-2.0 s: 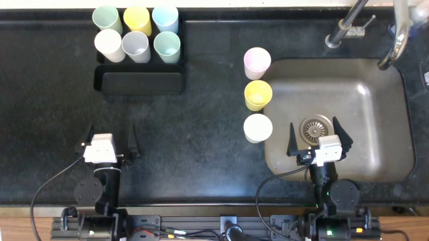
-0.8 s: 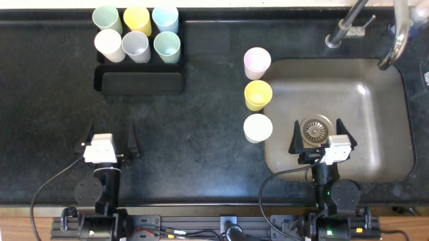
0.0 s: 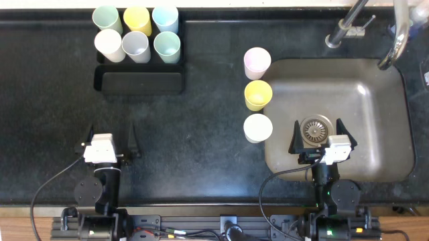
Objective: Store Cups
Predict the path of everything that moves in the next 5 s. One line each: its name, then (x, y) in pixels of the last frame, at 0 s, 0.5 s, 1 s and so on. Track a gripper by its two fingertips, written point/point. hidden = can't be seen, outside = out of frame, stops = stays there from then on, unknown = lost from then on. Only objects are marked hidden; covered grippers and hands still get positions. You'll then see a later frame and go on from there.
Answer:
pink cup: (257, 63) (257, 63) (257, 63) (257, 63) (257, 63) (257, 64) (255, 60) (136, 23) (97, 46) (99, 64) (103, 69)
left gripper: (92, 124)/(132, 123) (82, 113)/(126, 112) (114, 74)/(159, 78) (159, 53)/(200, 60) (194, 59)/(228, 63) (230, 64)/(257, 65) (240, 63)/(250, 63) (122, 33)/(130, 35) (86, 56)/(93, 55) (91, 72)/(98, 69) (96, 74)/(103, 72)

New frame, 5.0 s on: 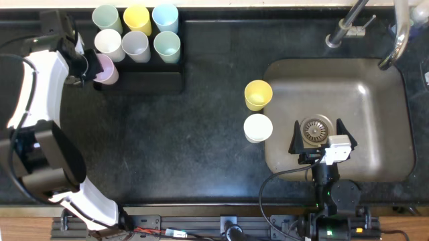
yellow cup: (258, 95) (258, 95) (258, 95) (258, 95) (257, 94) (256, 93) (254, 91) (169, 65) (119, 62) (127, 67) (132, 69)
left gripper: (96, 74)/(103, 72) (98, 75)/(104, 72) (157, 75)/(163, 79) (216, 75)/(223, 86) (251, 76)/(257, 90) (249, 80)/(254, 90) (246, 83)/(251, 90) (163, 70)/(169, 70) (114, 71)/(120, 68) (122, 76)/(128, 72) (128, 76)/(134, 73)

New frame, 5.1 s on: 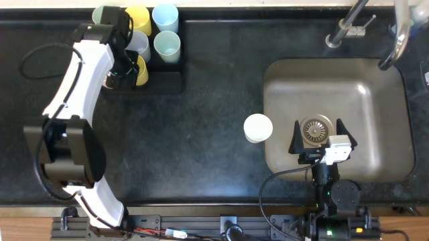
left gripper: (129, 76)/(135, 73) (126, 80)/(137, 74) (120, 82)/(136, 75) (102, 82)/(131, 79) (84, 82)/(126, 83) (92, 105)/(134, 107) (99, 114)/(139, 115) (107, 123)/(144, 124) stops
right gripper: (296, 120)/(339, 118) (296, 120)/(339, 118) (296, 120)/(339, 118) (296, 120)/(339, 118) (296, 120)/(339, 118) (296, 120)/(339, 118) (296, 120)/(339, 118) (296, 120)/(339, 118) (296, 120)/(339, 118) (294, 122)/(334, 118) (306, 143)/(355, 147)

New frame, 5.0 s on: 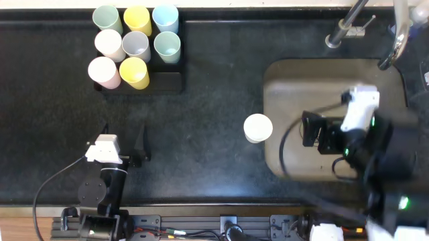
white cup: (258, 128) (258, 128) (258, 128) (258, 128) (258, 127) (257, 127) (253, 110) (210, 71) (179, 59) (173, 69) (171, 74)
right gripper: (306, 143)/(355, 147) (276, 133)/(319, 136) (264, 130)/(302, 129) (262, 128)/(292, 128) (261, 127)/(282, 127) (260, 125)/(273, 126) (257, 113)/(263, 113) (216, 78)/(223, 78) (186, 68)/(192, 67) (177, 78)/(183, 77) (174, 82)/(180, 81)

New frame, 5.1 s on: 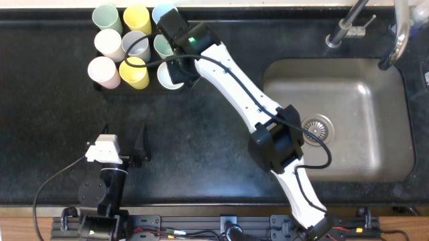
right gripper: (174, 82)/(180, 82) (174, 84)/(180, 83) (173, 84)/(183, 84) (187, 72)/(215, 74) (227, 67)/(274, 68) (267, 98)/(313, 98) (300, 119)/(345, 118) (300, 116)/(345, 114) (295, 118)/(338, 116) (292, 119)/(333, 118) (291, 120)/(332, 119)

